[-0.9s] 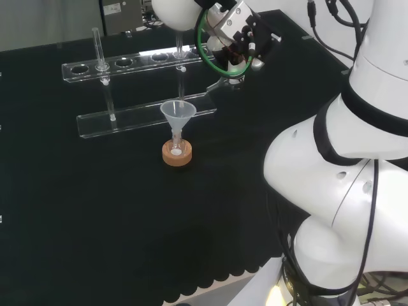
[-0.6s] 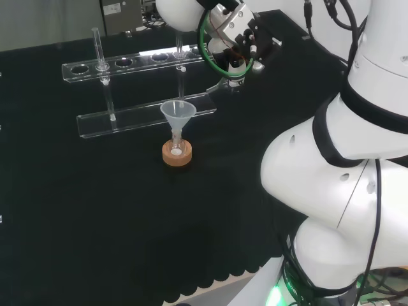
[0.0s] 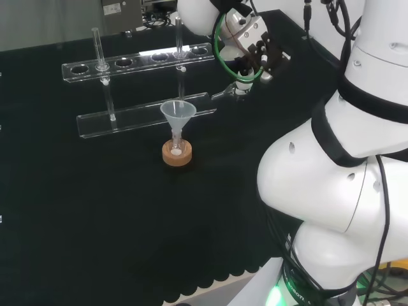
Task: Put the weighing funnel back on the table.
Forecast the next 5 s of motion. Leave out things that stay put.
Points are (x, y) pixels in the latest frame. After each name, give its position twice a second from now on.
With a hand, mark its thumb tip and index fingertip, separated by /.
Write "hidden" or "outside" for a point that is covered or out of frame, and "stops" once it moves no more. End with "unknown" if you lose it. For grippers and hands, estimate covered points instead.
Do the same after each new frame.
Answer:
glass weighing funnel: (229, 92) (229, 102) (227, 111) (227, 119) (227, 123) (227, 127) (226, 129) stops
five-fingered robot hand: (239, 98)/(234, 85) (238, 109)/(233, 95) (235, 118)/(231, 104) (234, 126)/(231, 111) (235, 130)/(232, 115) (235, 134)/(231, 119) (234, 136)/(230, 121) (233, 136)/(228, 120) (233, 135)/(225, 118) (235, 129)/(226, 111) (237, 116)/(227, 97)

